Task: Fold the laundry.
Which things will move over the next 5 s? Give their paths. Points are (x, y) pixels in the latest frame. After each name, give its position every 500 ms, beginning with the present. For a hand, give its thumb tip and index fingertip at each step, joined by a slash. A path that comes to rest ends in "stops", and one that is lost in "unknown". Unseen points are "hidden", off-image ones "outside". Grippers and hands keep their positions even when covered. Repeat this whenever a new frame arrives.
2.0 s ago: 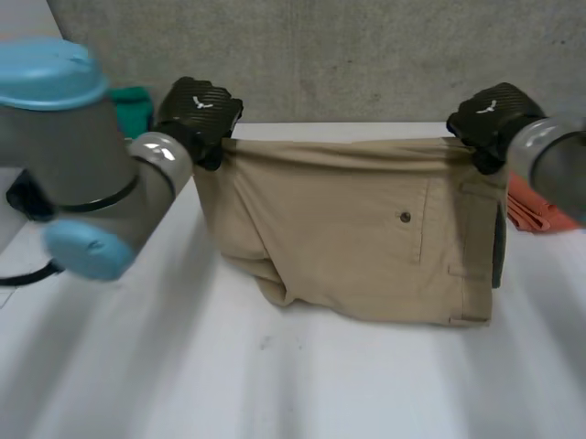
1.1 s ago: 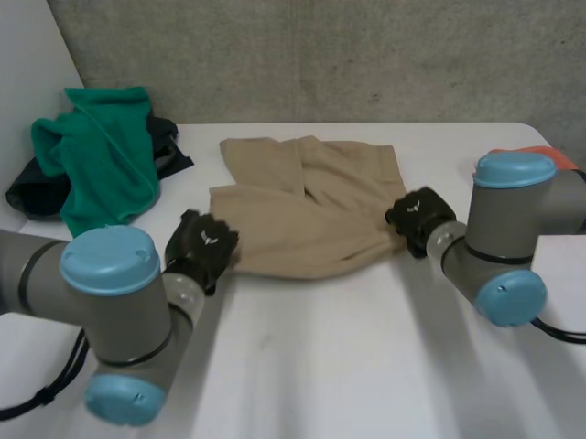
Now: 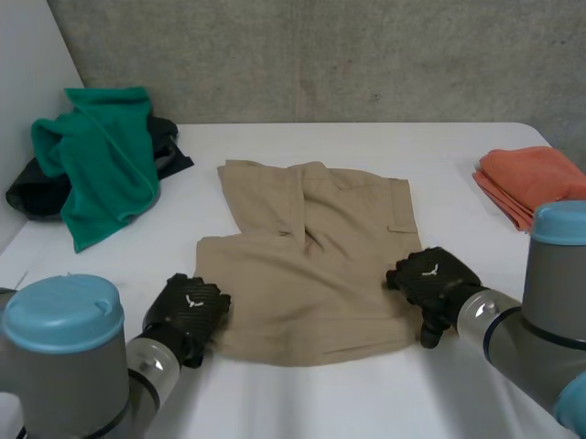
khaki shorts: (309, 268) (307, 252) (314, 234) (315, 220) (314, 207) (312, 217) (308, 304) (302, 320) (300, 320) stops
left robot hand: (203, 352)/(225, 316) (193, 277)/(205, 247) (176, 291)/(189, 262) (187, 287)/(201, 258) (205, 272)/(219, 243) (216, 293)/(231, 264) (212, 386)/(236, 352) (261, 238)/(307, 177) (268, 233)/(297, 205) (220, 244)/(245, 211) (203, 255)/(226, 211)
right robot hand: (428, 343)/(389, 283) (426, 347)/(401, 285) (457, 257)/(434, 219) (449, 230)/(427, 200) (428, 226)/(409, 197) (419, 248)/(399, 220) (446, 355)/(417, 326) (437, 367)/(406, 339) (433, 373)/(402, 344) stops

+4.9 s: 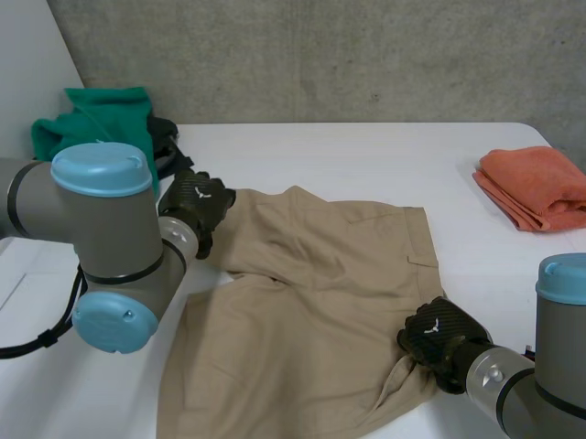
khaki shorts: (298, 316) (298, 316) (298, 316) (308, 327) (320, 340) (343, 302) (341, 277) (339, 277) (343, 272) (286, 262) (286, 273)
left robot hand: (205, 252)/(229, 205) (196, 266)/(212, 234) (179, 278)/(203, 229) (186, 351)/(208, 321) (200, 437)/(216, 437) (220, 271)/(238, 230) (236, 222)/(253, 165) (223, 272)/(245, 185) (219, 279)/(241, 187) (163, 262)/(173, 155) (191, 294)/(202, 198)
right robot hand: (433, 373)/(402, 344) (435, 373)/(403, 344) (444, 366)/(410, 331) (462, 388)/(426, 353) (481, 419)/(443, 384) (469, 304)/(438, 268) (438, 243)/(409, 183) (470, 329)/(440, 270) (505, 267)/(487, 238) (231, 327)/(199, 306) (275, 320)/(245, 279)

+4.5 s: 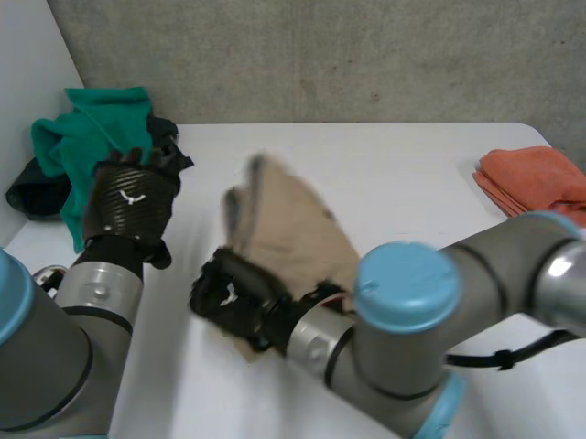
khaki shorts: (286, 262) (286, 273) (286, 284) (288, 289) (286, 288) (283, 279) (298, 244) (409, 200) (542, 155) (544, 165) (546, 172)
left robot hand: (163, 262)/(173, 155) (191, 294)/(202, 198) (219, 326)/(231, 241) (240, 306)/(266, 218) (268, 270)/(311, 174) (269, 264)/(316, 166) (268, 259)/(316, 156) (285, 257)/(338, 152) (307, 256)/(364, 150) (303, 228)/(358, 115) (275, 202)/(323, 95)
right robot hand: (231, 327)/(199, 306) (275, 320)/(245, 279) (318, 312)/(292, 252) (329, 296)/(303, 229) (313, 324)/(284, 277) (302, 309)/(277, 269) (319, 261)/(293, 227) (441, 217)/(420, 185) (584, 176)/(572, 145) outside outside

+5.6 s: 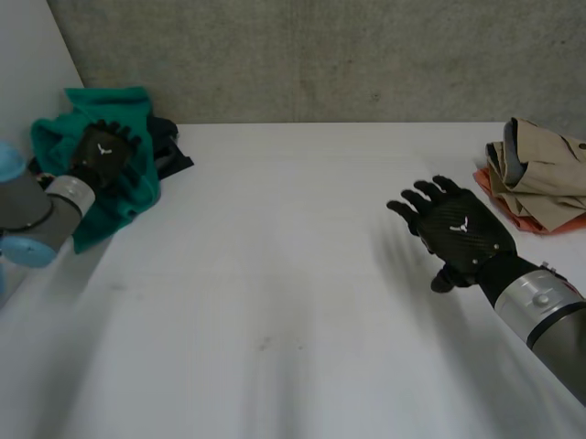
green towel: (101, 163) (139, 166) (292, 263) (309, 261) (412, 248) (450, 244) (444, 247) (436, 249) (377, 230) (360, 242) (342, 253)
dark navy shorts: (99, 172) (130, 173) (212, 207) (219, 211) (226, 212) (184, 186) (110, 142) (78, 212) stops
left robot hand: (126, 187)/(139, 145) (173, 181)/(197, 138) (308, 292)/(360, 215) (163, 216)/(186, 156) (168, 242)/(194, 180) (123, 195)/(133, 143) (44, 101)/(26, 64) (180, 210)/(195, 136) (291, 252)/(298, 197) (262, 248)/(271, 181) (233, 244)/(245, 165)
right robot hand: (438, 287)/(390, 205) (458, 282)/(416, 200) (453, 282)/(412, 198) (394, 321)/(347, 241) (508, 278)/(477, 226) (535, 271)/(508, 228) (504, 288)/(475, 242) (467, 293)/(435, 249) (417, 165)/(377, 108) (433, 190)/(396, 124) (450, 215)/(414, 141)

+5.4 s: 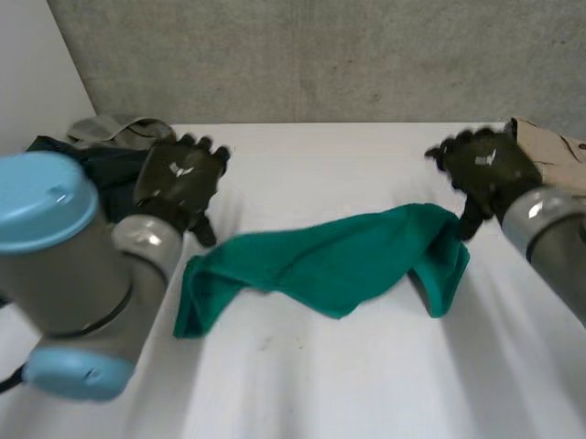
green towel: (328, 262) (326, 263) (326, 255) (332, 230) (340, 264) (339, 265) (328, 258) (318, 256) (319, 227) (322, 190) (320, 220)
left robot hand: (210, 241)/(224, 153) (206, 261)/(214, 207) (188, 258)/(194, 229) (149, 191)/(164, 155) (210, 223)/(222, 189) (202, 232)/(213, 199) (186, 219)/(197, 187) (161, 208)/(185, 174) (172, 206)/(194, 173) (193, 207)/(207, 174) (168, 265)/(179, 214)
right robot hand: (463, 235)/(428, 154) (434, 257)/(406, 202) (429, 257)/(405, 226) (490, 193)/(465, 164) (457, 239)/(424, 175) (478, 317)/(466, 252) (499, 282)/(493, 248) (537, 216)/(511, 188) (509, 214)/(484, 184) (464, 227)/(445, 197) (486, 259)/(467, 226)

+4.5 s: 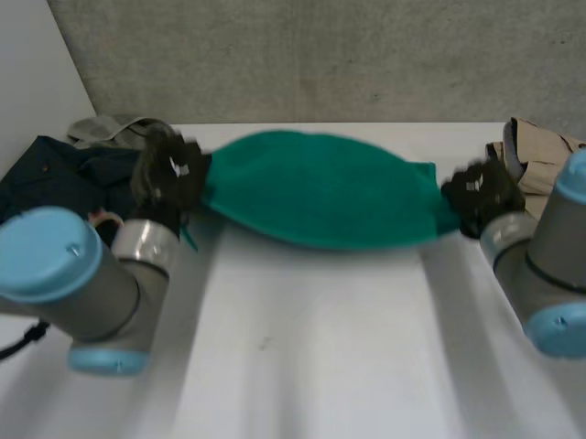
green towel: (322, 190) (320, 220) (320, 232) (323, 232) (326, 233) (328, 242) (330, 255) (332, 263) (329, 262) (330, 261) (337, 261)
left robot hand: (193, 207)/(207, 174) (168, 265)/(179, 214) (184, 291)/(194, 244) (208, 272)/(216, 238) (198, 255)/(207, 224) (163, 271)/(179, 238) (175, 257)/(187, 229) (183, 245)/(196, 205) (186, 234)/(201, 171) (183, 222)/(194, 162) (176, 217)/(187, 160)
right robot hand: (464, 227)/(445, 197) (486, 259)/(467, 226) (493, 278)/(474, 242) (493, 283)/(472, 246) (503, 275)/(481, 238) (518, 260)/(493, 225) (494, 237)/(475, 209) (482, 223)/(459, 183) (478, 221)/(446, 156) (477, 213)/(449, 151) (495, 212)/(464, 148)

